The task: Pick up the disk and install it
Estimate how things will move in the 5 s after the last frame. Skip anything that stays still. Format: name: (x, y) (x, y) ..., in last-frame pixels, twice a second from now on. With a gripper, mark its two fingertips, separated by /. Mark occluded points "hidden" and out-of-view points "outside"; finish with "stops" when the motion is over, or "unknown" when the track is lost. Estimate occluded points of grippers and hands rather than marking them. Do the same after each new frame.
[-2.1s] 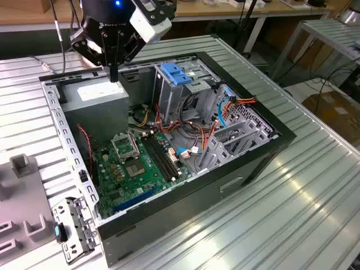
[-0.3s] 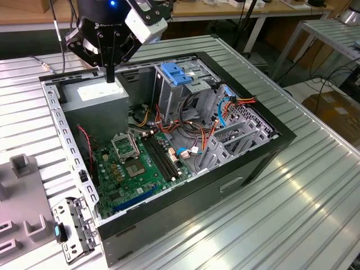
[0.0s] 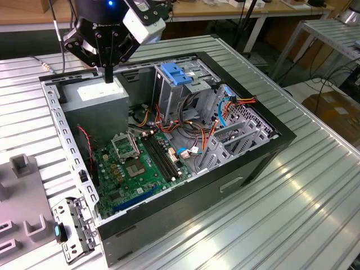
gripper: (109, 81)/(109, 81) (107, 82)/(107, 82) (105, 82)/(104, 82) (103, 83)/(103, 83) (102, 83)/(102, 83) (102, 83)/(102, 83) (100, 83)/(99, 83) (96, 84)/(96, 84) (94, 85)/(93, 85) (91, 85)/(91, 85) (89, 86)/(89, 86)

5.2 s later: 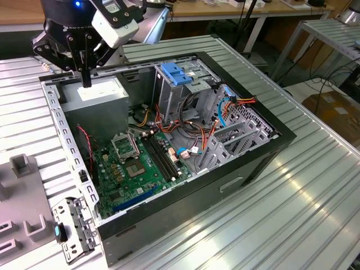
gripper: (88, 86)/(88, 86) (86, 86)/(86, 86) (82, 87)/(82, 87) (79, 88)/(79, 88) (77, 88)/(76, 88) (74, 89)/(74, 89) (72, 89)/(72, 89) (69, 90)/(69, 90) (66, 91)/(66, 91) (63, 91)/(63, 91) (60, 92)/(59, 92)

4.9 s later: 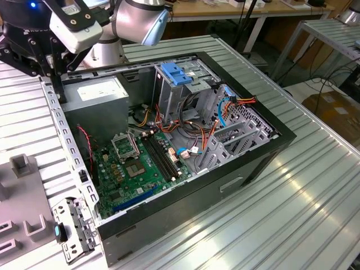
gripper: (60, 92)/(60, 92) (58, 92)/(57, 92) (55, 93)/(55, 93) (53, 93)/(52, 93) (51, 94)/(50, 94) (47, 95)/(47, 95) (43, 95)/(43, 96) (36, 97)/(36, 97) (30, 97)/(29, 97) (20, 98)/(20, 98) (8, 100)/(8, 100)

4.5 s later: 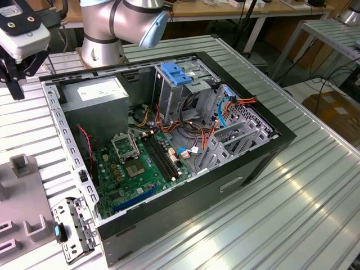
gripper: (20, 98)/(20, 98) (8, 100)/(8, 100) outside outside outside outside outside outside outside outside outside

